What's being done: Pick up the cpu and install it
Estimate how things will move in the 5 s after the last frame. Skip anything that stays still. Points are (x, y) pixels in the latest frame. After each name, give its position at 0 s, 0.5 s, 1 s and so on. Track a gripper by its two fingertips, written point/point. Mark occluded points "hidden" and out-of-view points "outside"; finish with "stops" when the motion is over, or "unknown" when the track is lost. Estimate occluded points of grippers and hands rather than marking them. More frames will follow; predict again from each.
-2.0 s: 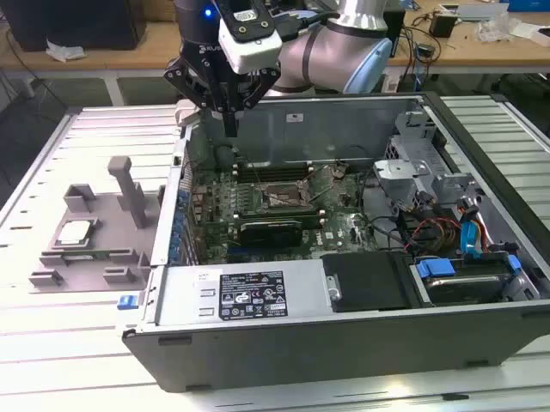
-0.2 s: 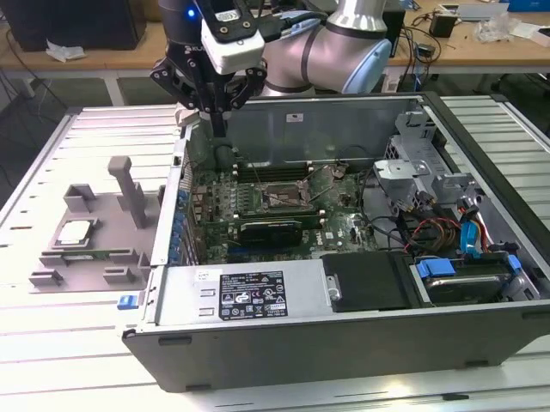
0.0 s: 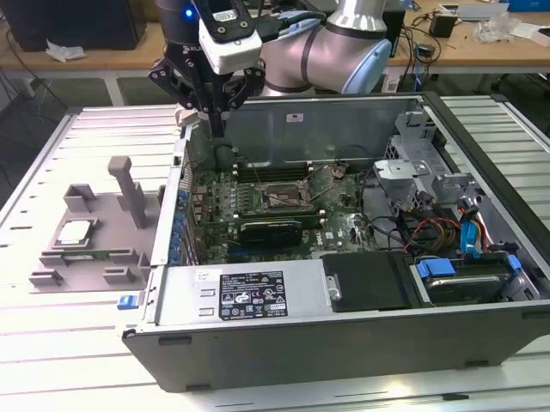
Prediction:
gripper: (220, 134)/(220, 134) (214, 134)/(214, 134) (205, 134)/(205, 134) (200, 134)/(200, 134) (195, 134)/(195, 134) (191, 135)/(191, 135) (187, 135)/(187, 135) (182, 135)/(181, 135) (175, 135)/(174, 135) (166, 135)/(166, 135) (158, 135)/(158, 135)

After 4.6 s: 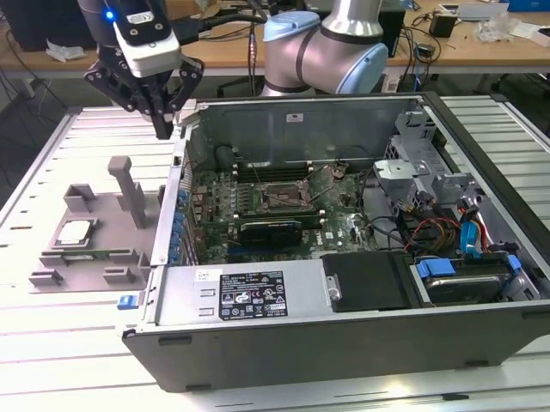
gripper: (165, 135)/(165, 135) (157, 135)/(156, 135) (149, 135)/(149, 135) (138, 135)/(138, 135) (125, 136)/(125, 136) (115, 136)/(115, 136) (104, 137)/(103, 137) (94, 139)/(93, 139) (86, 139)/(86, 139) (78, 140)/(78, 140) (70, 142)/(70, 142)

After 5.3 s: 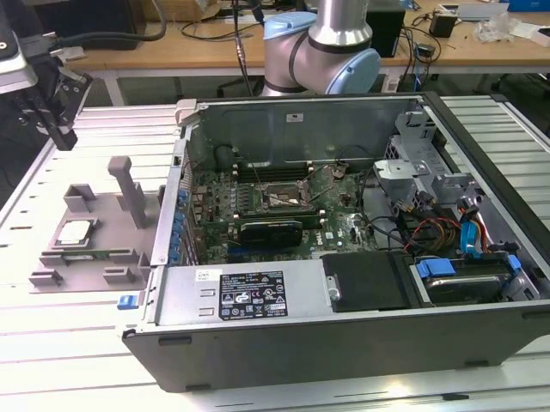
gripper: (67, 145)/(66, 145) (62, 150)/(62, 150) (58, 153)/(58, 153) (54, 158)/(53, 158) (51, 161)/(51, 161) (47, 165)/(47, 165) (49, 168)/(48, 168) stops

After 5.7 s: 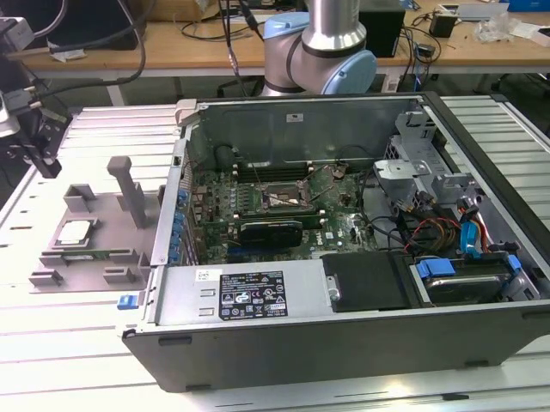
gripper: (52, 172)/(52, 172) (56, 178)/(56, 178) (60, 183)/(59, 183) (60, 190)/(60, 190) (60, 195)/(60, 195) (61, 200)/(61, 200) (61, 205)/(61, 205) (62, 212)/(61, 212) (65, 217)/(65, 217) (69, 222)/(68, 222) (71, 226)/(71, 226)

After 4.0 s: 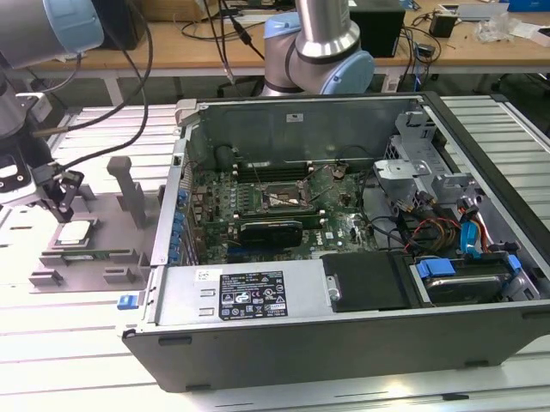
gripper: (65, 217)/(65, 217) (69, 222)/(68, 222) (71, 226)/(71, 226) (71, 226)/(71, 226) (72, 226)/(70, 226) (85, 225)/(55, 225) (87, 227)/(56, 228) stops

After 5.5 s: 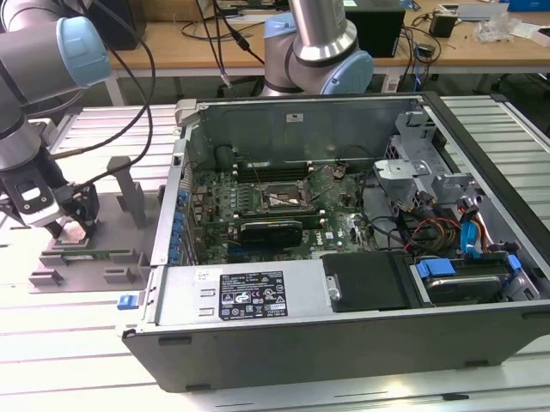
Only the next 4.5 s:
silver CPU chip: (75, 232) (75, 232) (74, 232) (73, 231) (72, 229) (69, 225) (66, 220) (65, 219) (67, 221) (70, 226)
gripper: (89, 230)/(59, 232) (89, 230)/(59, 233) (88, 231)/(61, 233) (88, 231)/(61, 233) (87, 229)/(60, 231) (85, 226)/(58, 228) (82, 221)/(54, 223) (81, 220)/(53, 222) (83, 224)/(55, 226) (85, 228)/(57, 230)

